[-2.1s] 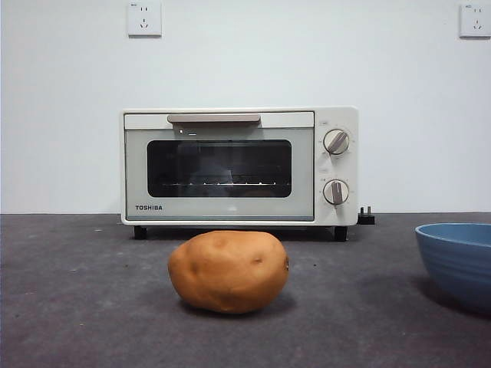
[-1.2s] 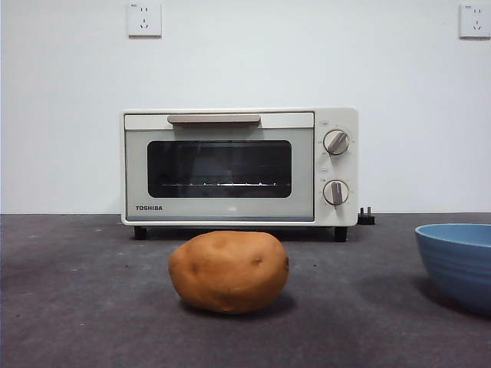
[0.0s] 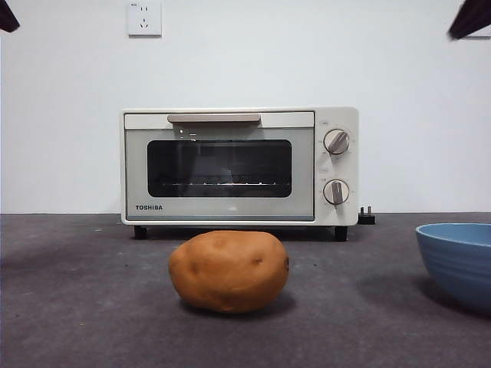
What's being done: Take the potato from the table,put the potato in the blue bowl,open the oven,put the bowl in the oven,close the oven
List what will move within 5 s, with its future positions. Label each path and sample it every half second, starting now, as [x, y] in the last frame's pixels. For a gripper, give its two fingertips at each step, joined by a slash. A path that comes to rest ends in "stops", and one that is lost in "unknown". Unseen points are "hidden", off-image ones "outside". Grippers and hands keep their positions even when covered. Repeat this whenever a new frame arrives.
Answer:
brown potato: [229, 271] [229, 271] [229, 271] [229, 271] [229, 271] [247, 243] [345, 114] [476, 119] [480, 189] [482, 235] [487, 257]
left gripper: [13, 31]/[18, 26] [28, 27]/[35, 22] [33, 25]/[39, 20] [33, 25]/[39, 20] [33, 25]/[39, 20] [33, 25]/[39, 20] [33, 26]/[39, 21] [35, 31]/[41, 27] [42, 49]/[49, 43] stops
right gripper: [436, 0]/[450, 38] [332, 64]/[362, 91] [246, 138]/[306, 153] [203, 246]/[257, 225] [194, 301]/[252, 269] [222, 264]/[268, 243] [320, 127]/[365, 120] [450, 132]/[482, 126] [450, 203]/[484, 192] [449, 246]/[487, 231] [436, 237]/[489, 225]

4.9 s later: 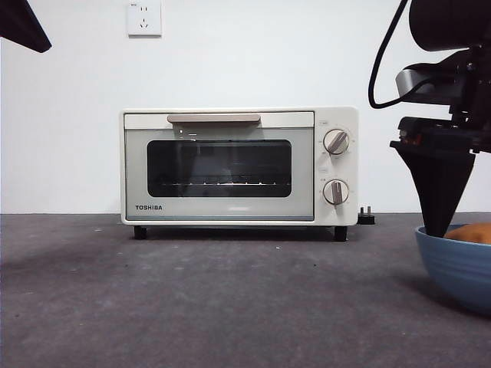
oven door with glass window: [219, 166] [219, 166] [219, 166] [219, 166] [219, 166] [219, 166] [215, 169] [211, 183] [208, 211] [208, 228] [208, 228]
left gripper: [44, 51]/[51, 46] [49, 49]/[56, 44] [107, 52]/[112, 47] [179, 81]/[183, 77] [189, 109]/[192, 106] [191, 115]/[194, 112] [191, 127]/[195, 124] [175, 164]/[180, 161] [159, 224]/[164, 221] [159, 164]/[163, 161] [150, 91]/[156, 87]
right gripper: [435, 241]/[489, 228] [442, 218]/[489, 207] [487, 75]/[489, 77] outside outside outside outside outside outside outside outside

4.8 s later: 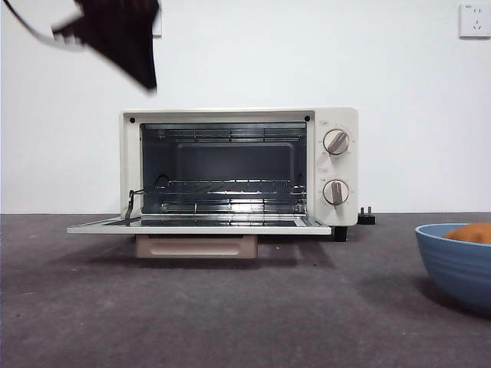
brown potato: [487, 257] [487, 257] [487, 257] [487, 257] [487, 257] [456, 183] [322, 139] [252, 139] [247, 154] [247, 158] [244, 162]
blue bowl: [487, 267] [487, 267] [487, 267] [487, 267] [487, 267] [450, 194] [318, 147] [248, 145] [241, 160] [242, 166] [241, 168]
right gripper: outside outside outside outside outside [489, 182]/[489, 184] [360, 151]/[363, 154] [284, 150]/[289, 153] [274, 165]/[279, 167] [273, 167]/[280, 170] [269, 161]/[280, 165]

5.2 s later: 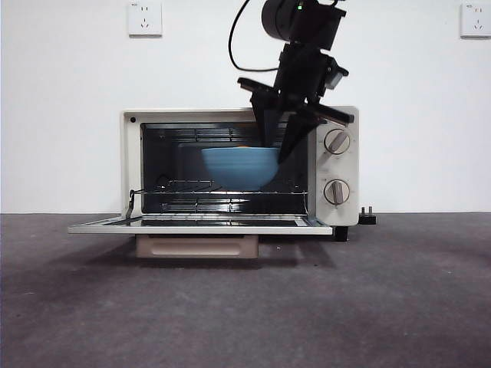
blue bowl: [240, 169] [237, 169] [236, 169] [236, 169] [236, 169] [236, 169] [236, 169] [236, 169] [236, 168] [237, 159] [238, 157]
oven door with glass window: [208, 228] [208, 228] [208, 228] [208, 228] [208, 228] [208, 228] [208, 228] [208, 228] [208, 227] [210, 204] [212, 182]
left gripper: outside outside outside [8, 12]/[16, 7] [22, 41]/[30, 35] [46, 113]/[52, 108] [58, 193]/[64, 188] [67, 228]/[73, 223] [73, 248]/[78, 243] [93, 220]/[97, 216] [115, 184]/[118, 182]
right gripper: [266, 158]/[280, 163] [267, 139]/[283, 141] [252, 55]/[269, 60] outside outside outside outside outside outside outside outside

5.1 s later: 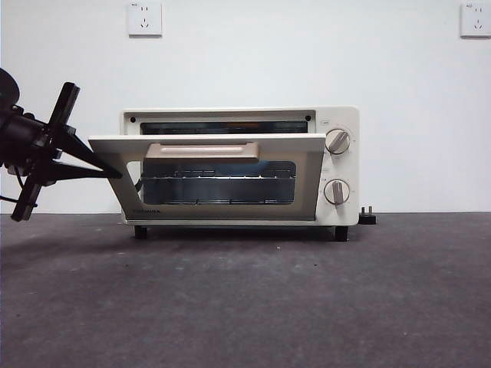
oven door with glass window: [213, 178] [217, 170] stops
left gripper: [119, 177]/[122, 175] [129, 127]/[132, 125] [129, 59]/[132, 57] outside outside outside outside outside outside outside outside

